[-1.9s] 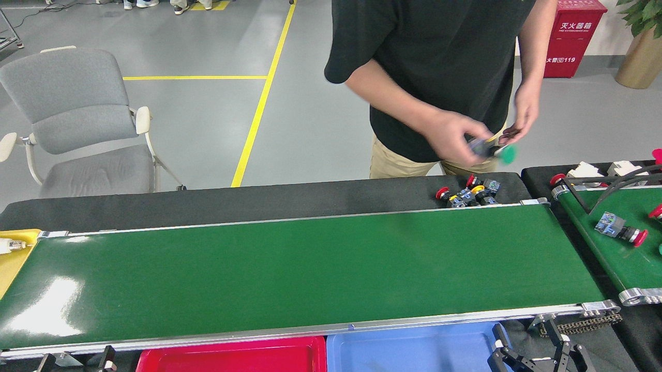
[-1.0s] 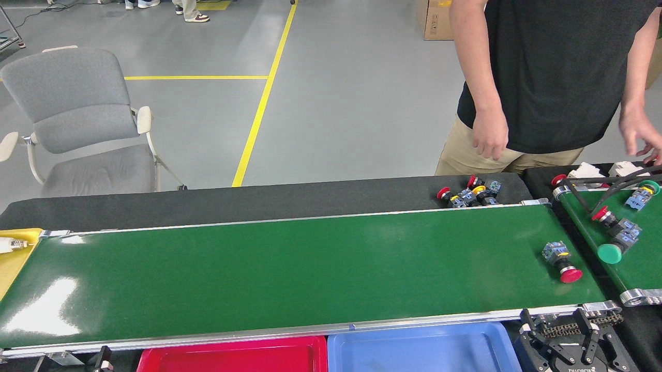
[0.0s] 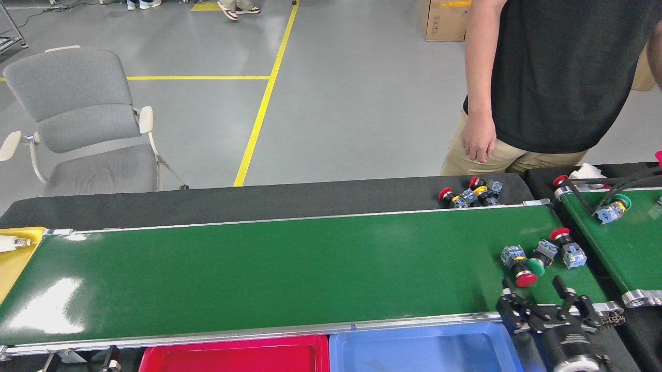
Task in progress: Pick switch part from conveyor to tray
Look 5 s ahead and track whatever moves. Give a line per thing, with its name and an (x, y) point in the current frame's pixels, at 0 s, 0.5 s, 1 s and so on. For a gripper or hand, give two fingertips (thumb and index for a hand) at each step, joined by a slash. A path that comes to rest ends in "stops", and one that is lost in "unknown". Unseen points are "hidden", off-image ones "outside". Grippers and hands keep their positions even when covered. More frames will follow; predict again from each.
red push-button switch: (518, 266) (498, 267) (486, 261) (479, 251) (362, 316) (277, 367) hidden hidden hidden hidden hidden
green push-button switch: (541, 257) (522, 260) (506, 253) (494, 240) (371, 294) (274, 352) (261, 370) (261, 370) (264, 370) (265, 370) hidden
red push-button switch: (568, 248) (552, 252) (535, 252) (517, 250) (494, 252) (470, 255) (442, 254) (420, 256) (398, 256) (359, 268) hidden
green push-button switch: (613, 209) (601, 222) (563, 222) (531, 221) (509, 222) (488, 223) (462, 222) (443, 224) (423, 225) (403, 226) (382, 226)
green push-button switch: hidden (648, 211) (641, 218) (630, 227) (602, 234) (574, 238) (546, 238) (525, 240) (506, 243) (485, 243) (463, 244)
white circuit breaker: hidden hidden hidden (654, 229) (641, 232) (624, 237) (591, 243) (571, 251) (552, 254) (531, 255) (510, 256)
white circuit breaker: (589, 176) (610, 178) (624, 181) (627, 182) (627, 182) (626, 182) (619, 179) (622, 180) (634, 176) (650, 156) hidden
red push-button switch: (453, 197) (455, 200) (467, 200) (478, 199) (489, 189) (494, 183) hidden hidden (652, 237) (632, 240) (583, 254)
red push-button switch: (483, 190) (488, 193) (500, 196) (515, 195) (517, 181) (514, 172) hidden hidden hidden (653, 219) (635, 226)
yellow push-button switch: (473, 194) (474, 197) (488, 197) (504, 194) (530, 174) (546, 159) hidden hidden hidden hidden hidden
green push-button switch: (493, 188) (494, 190) (503, 194) (500, 195) (502, 185) (505, 179) hidden hidden hidden hidden hidden
red push-button switch: (564, 185) (567, 187) (573, 189) (576, 190) (576, 191) (576, 191) (569, 188) (571, 189) (576, 189) (605, 174) hidden
hand on the left: (492, 147)/(483, 163) (498, 177)/(482, 198) (502, 190)/(490, 209) (507, 188)/(497, 209) (519, 178)/(496, 197) (526, 172)/(493, 189) (608, 139)/(605, 158) (595, 176)/(570, 188) (602, 186)/(570, 193) (603, 173)/(584, 180) outside
hand on the right: outside (607, 172)/(641, 180) (614, 173)/(649, 182) (545, 177)/(562, 197) (531, 165)/(534, 188) (545, 155)/(544, 177) outside (612, 173)/(645, 185) (621, 169)/(655, 179) (636, 150)/(658, 157) outside
robot's right gripper: (552, 280)/(505, 280) (530, 274)/(486, 274) (518, 257)/(478, 258) (483, 248)/(482, 248) (374, 271)/(373, 271) (278, 342)/outside (524, 325)/(479, 328) (465, 270)/(422, 278) (397, 252)/(392, 253) (346, 274)/(344, 275) (319, 293)/(289, 339)

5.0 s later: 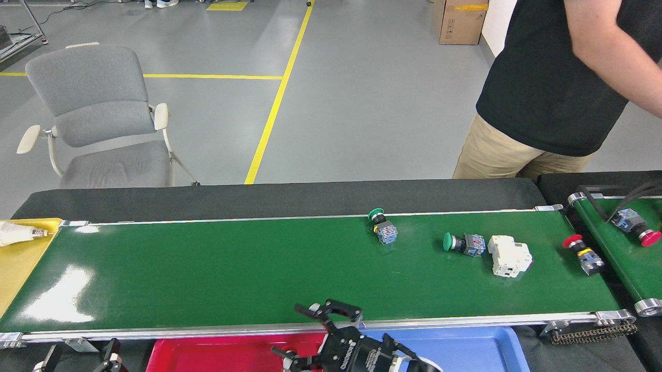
green push-button switch: (383, 226) (353, 227) (334, 228) (314, 228) (287, 230) (262, 232) (244, 232) (226, 233) (200, 236) (207, 247) (262, 348)
green push-button switch: (463, 244) (434, 243) (413, 244) (393, 246) (366, 247) (339, 247) (320, 248) (301, 248) (274, 251) (255, 251) (234, 253)
white circuit breaker: (510, 256) (479, 254) (458, 256) (444, 254) (439, 303) (446, 364) (449, 363) (453, 362) stops
white circuit breaker: hidden hidden hidden hidden hidden (640, 217) (624, 222) (618, 230) (587, 231) (575, 248) (559, 255)
red push-button switch: (583, 254) (542, 256) (520, 259) (500, 260) (471, 261) (443, 260) (423, 260) (412, 261) (346, 269) hidden hidden
red push-button switch: (635, 226) (616, 233) (570, 253) (543, 259) (515, 258) (487, 257) (468, 258) (450, 257) (422, 256) (403, 258) (383, 261)
yellow push-button switch: hidden (633, 218) (617, 222) (580, 228) (530, 217) (504, 216) (486, 218) (470, 220) (444, 219) (427, 221) (409, 223)
green push-button switch: hidden (660, 253) (650, 262) (603, 271) (563, 271) (533, 269) (513, 271) (495, 272) (466, 272) (446, 274) (424, 278)
red push-button switch: hidden hidden (653, 217) (636, 222) (617, 229) (587, 235) (542, 248) (521, 252) (493, 250) (475, 253) (455, 256)
red push-button switch: hidden hidden hidden (654, 216) (634, 217) (607, 220) (577, 227) (536, 234) (504, 234) (487, 237) (468, 240)
hand on the left: outside (459, 141)/(446, 153) (475, 147)/(462, 158) (481, 150)/(469, 162) (477, 152)/(466, 164) (472, 154)/(459, 166) (475, 155)/(463, 166) (478, 157)/(466, 168) (472, 155)/(459, 167) (477, 157)/(465, 168) (480, 157)/(468, 168)
robot's left gripper: (58, 348)/(113, 343) (55, 350)/(110, 344) (63, 343)/(117, 338) (66, 336)/(119, 331) (77, 324)/(130, 322) (188, 232)/(232, 240) (214, 246)/(255, 252) (217, 238)/(256, 243) (198, 239)/(208, 239) (210, 251)/(212, 251) (240, 343)/outside
robot's right gripper: (317, 294)/(288, 340) (525, 325)/(476, 321) (487, 271)/(443, 271) (451, 253)/(448, 253) (469, 315)/(425, 327) (503, 309)/(455, 312) (455, 270)/(411, 275) (414, 260)/(410, 261) (345, 268)/(343, 270) (292, 306)/(256, 348) (486, 317)/(439, 323)

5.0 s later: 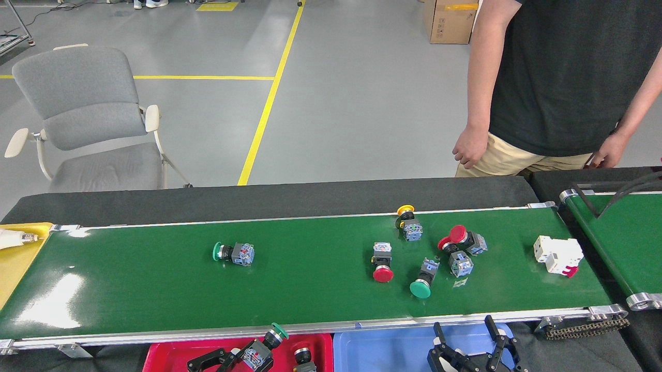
red push-button switch: (304, 361) (310, 359) (311, 357) (310, 357) (301, 359) (292, 360) (308, 357) (315, 356) (317, 357) (312, 358) (299, 360)
green push-button switch: (262, 348) (270, 356) (271, 355) (269, 355) (260, 358) (251, 360) (265, 357) (273, 352) (281, 353) (275, 355) (263, 358)
green push-button switch: (234, 253) (221, 250) (199, 249) (174, 251) (137, 257) (107, 262) (168, 256) (269, 367) (269, 357) (264, 358) (252, 361)
white circuit breaker: (455, 364) (465, 368) (466, 367) (463, 366) (453, 363) (441, 359) (460, 366) (471, 369) (474, 370) (467, 368) (450, 364)
white circuit breaker: (559, 255) (547, 262) (525, 262) (500, 261) (463, 258) (426, 255) (427, 262) (421, 260) (422, 261) (391, 347) (370, 367)
red push-button switch: (383, 261) (368, 263) (348, 260) (326, 258) (290, 261) (253, 265) (252, 260) (239, 258) (218, 258) (190, 261) (147, 270)
yellow push-button switch: (409, 223) (399, 225) (377, 225) (354, 225) (320, 227) (285, 229) (286, 227) (275, 226) (257, 226) (230, 229) (189, 235)
green push-button switch: (424, 278) (409, 281) (395, 270) (353, 289) (291, 341) (267, 369) (283, 368) (290, 367) (292, 367) (289, 369) hidden
red push-button switch: (455, 256) (442, 260) (420, 258) (396, 258) (361, 260) (326, 260) (323, 261) (308, 261) (288, 261) (259, 264) (218, 269)
red push-button switch: (469, 240) (455, 244) (432, 244) (404, 244) (365, 244) (330, 244) (329, 245) (316, 245) (297, 245) (270, 247) (228, 253)
hand on the left: (480, 157)/(468, 168) (492, 159)/(480, 170) (494, 159)/(481, 170) (491, 158)/(477, 170) (475, 155)/(462, 166) (458, 151)/(445, 163) (486, 156)/(473, 168) (499, 159)/(485, 171) (503, 161)/(489, 172) (494, 159)/(481, 170) (475, 154)/(463, 166)
hand on the right: (593, 162)/(588, 169) (608, 168)/(603, 176) (609, 168)/(604, 176) (605, 168)/(600, 175) (586, 161)/(582, 168) (565, 153)/(561, 160) (600, 166)/(594, 173) (615, 172)/(611, 179) (622, 173)/(616, 180) (611, 169)/(606, 176) (588, 160)/(583, 166)
robot's left gripper: (240, 343)/outside (174, 316)/(219, 330) (155, 281)/(200, 284) (147, 270)/(190, 269) (134, 255)/(176, 251) (101, 261)/(123, 256) (172, 255)/(178, 257) (234, 327)/(266, 361) (104, 316)/(153, 322) (138, 299)/(185, 309) (130, 278)/(174, 281)
robot's right gripper: (486, 317)/(439, 323) (417, 281)/(374, 291) (391, 268)/(384, 270) (365, 268)/(364, 268) (317, 323)/(283, 365) (454, 313)/(408, 319) (461, 284)/(415, 283) (434, 249)/(411, 249) (433, 241)/(427, 241) (419, 307)/(377, 330) (510, 316)/(462, 322)

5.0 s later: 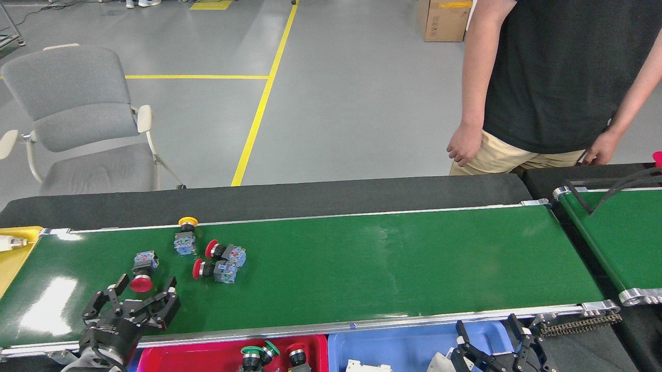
red push-button switch: (298, 361) (290, 363) (293, 363) (290, 364) (290, 364) (285, 364) (283, 364) (283, 363) (286, 363) (288, 363) (292, 363)
green push-button switch: (262, 359) (254, 361) (255, 361) (254, 361) (253, 362) (249, 362) (247, 363) (247, 361) (250, 361) (253, 361) (258, 361)
white circuit breaker: (449, 364) (441, 361) (444, 362) (442, 362) (442, 362) (437, 360) (435, 359) (434, 358) (437, 358) (441, 360) (445, 362)
white circuit breaker: (368, 369) (360, 368) (363, 369) (361, 369) (361, 369) (357, 369) (354, 369) (355, 368) (357, 368) (360, 368) (364, 369)
red push-button switch: (144, 271) (107, 282) (167, 352) (216, 354) (227, 354) (222, 356) (219, 356) (220, 355) (223, 354) (227, 354) (235, 354)
yellow push-button switch: (186, 236) (147, 244) (128, 246) (100, 250) (78, 253) (44, 261) (13, 266) (3, 261) hidden hidden hidden
red push-button switch: (215, 270) (176, 279) (156, 278) (129, 283) (104, 286) (70, 293) (38, 296) (24, 292) (25, 285) (64, 281) hidden
red push-button switch: (225, 253) (187, 261) (167, 262) (140, 267) (116, 270) (83, 276) (53, 280) (41, 275) (50, 258) (52, 256) (32, 255)
hand on the left: (474, 154)/(461, 165) (456, 151)/(444, 162) (461, 152)/(448, 163) (457, 151)/(445, 162) (457, 151)/(444, 162) (448, 148)/(436, 160) (442, 147)/(431, 158) (443, 148)/(430, 159) (445, 149)/(434, 160) (451, 149)/(438, 160) (458, 150)/(445, 162)
hand on the right: (586, 159)/(581, 165) (564, 152)/(561, 159) (570, 154)/(566, 161) (564, 152)/(561, 160) (563, 152)/(560, 159) (553, 149)/(550, 156) (548, 147)/(545, 154) (547, 148)/(544, 155) (550, 150)/(547, 157) (555, 151)/(552, 158) (565, 154)/(561, 161)
robot's left gripper: (125, 280)/(169, 282) (113, 279)/(117, 278) (168, 351)/(186, 359) (138, 368)/outside (50, 353)/(105, 346) (36, 321)/(88, 311) (23, 305)/(74, 292) (24, 293)/(56, 281) (28, 288)/(44, 281) (113, 300)/(130, 302) (184, 361)/outside
robot's right gripper: (515, 317)/(466, 323) (534, 318)/(490, 327) (544, 309)/(498, 318) (542, 308)/(497, 319) (544, 309)/(499, 321) (540, 310)/(496, 323) (536, 313)/(493, 326) (532, 316)/(490, 330) (532, 317)/(490, 332) (540, 316)/(498, 330) (566, 315)/(519, 320)

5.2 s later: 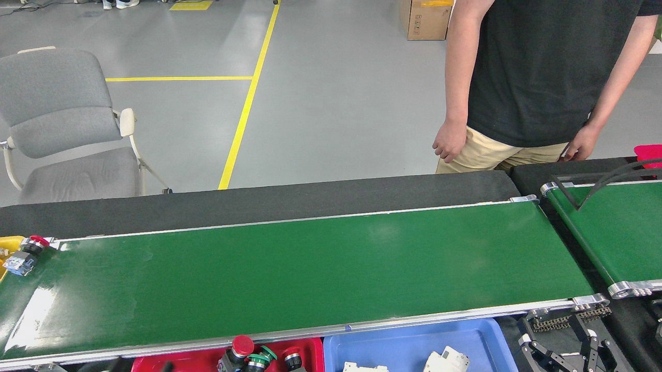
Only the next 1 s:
red push-button switch: (26, 255) (7, 258) (5, 262)
hand on the left: (460, 151)/(447, 162) (437, 135)/(423, 146) (339, 157)/(329, 167)
hand on the right: (568, 155)/(564, 162) (548, 159)/(543, 166) (507, 162)/(504, 171)
robot's left gripper: (128, 361)/(173, 366) outside/(78, 366) (10, 359)/(70, 354)
robot's right gripper: (572, 317)/(524, 320) (565, 324)/(517, 329) (547, 326)/(500, 332)

